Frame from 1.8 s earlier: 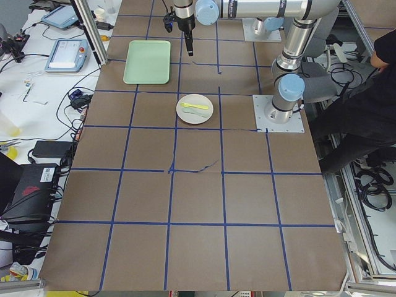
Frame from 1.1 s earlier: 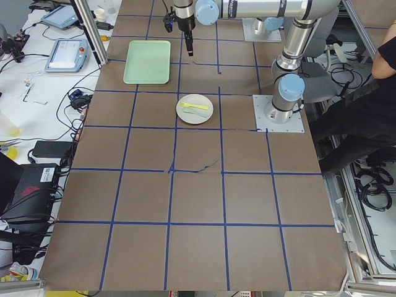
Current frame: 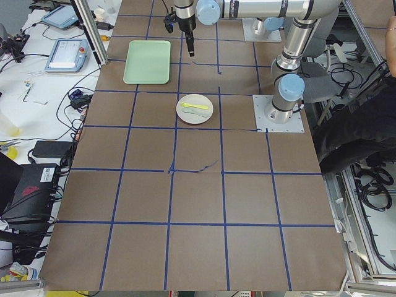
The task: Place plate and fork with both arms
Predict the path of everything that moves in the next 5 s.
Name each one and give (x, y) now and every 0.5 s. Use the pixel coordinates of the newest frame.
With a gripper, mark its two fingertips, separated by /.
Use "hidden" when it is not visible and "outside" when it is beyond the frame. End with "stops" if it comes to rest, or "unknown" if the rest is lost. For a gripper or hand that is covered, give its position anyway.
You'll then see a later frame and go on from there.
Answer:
robot's left gripper: (192, 57)/(190, 45) (192, 57)/(190, 45) (190, 60)/(188, 48) (182, 89)/(183, 76) (179, 120)/(183, 106) (182, 130)/(187, 117) (188, 130)/(193, 119) (191, 127)/(192, 125) (189, 122)/(190, 121) (179, 109)/(180, 109) (157, 80)/(157, 80)

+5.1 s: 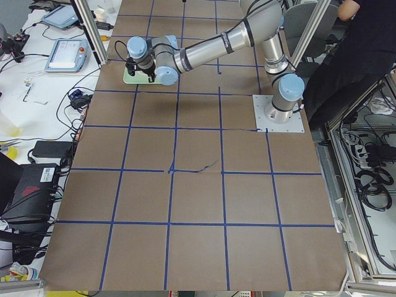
robot's left gripper: (155, 78)/(155, 77) (145, 71)/(145, 70) (146, 70)/(146, 69) (148, 69)/(148, 68) (145, 71)/(145, 61) (151, 83)/(154, 70) (162, 84)/(164, 70) (164, 85)/(166, 72) (165, 87)/(167, 73) stops
robot's right gripper: (183, 3)/outside (183, 3)/outside (183, 3)/outside (183, 3)/outside (176, 7)/outside (159, 21)/(161, 13) (150, 39)/(151, 34) (151, 51)/(151, 46) (151, 57)/(151, 53) stops

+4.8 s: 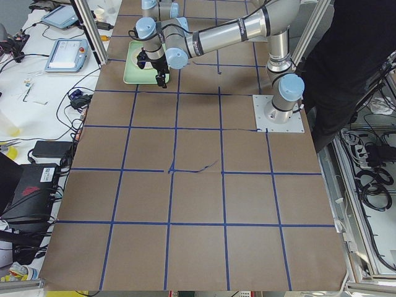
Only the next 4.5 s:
yellow plastic fork: (147, 54) (146, 50) (146, 47) (147, 45) (149, 45) stops
robot's left gripper: (165, 88)/(168, 75) (165, 89)/(168, 76) (165, 89)/(168, 76) (165, 88)/(168, 75) (166, 88)/(169, 75) (167, 86)/(170, 73) (169, 81)/(171, 68) (179, 69)/(178, 57) (184, 57)/(182, 46) (186, 54)/(186, 43)
robot's right gripper: (151, 58)/(151, 56) (150, 55)/(150, 54) (147, 46)/(147, 45) (147, 43)/(148, 41) (153, 46)/(153, 44) (154, 46)/(155, 41) (159, 29)/(160, 20) (179, 8)/outside (189, 5)/outside (189, 4)/outside

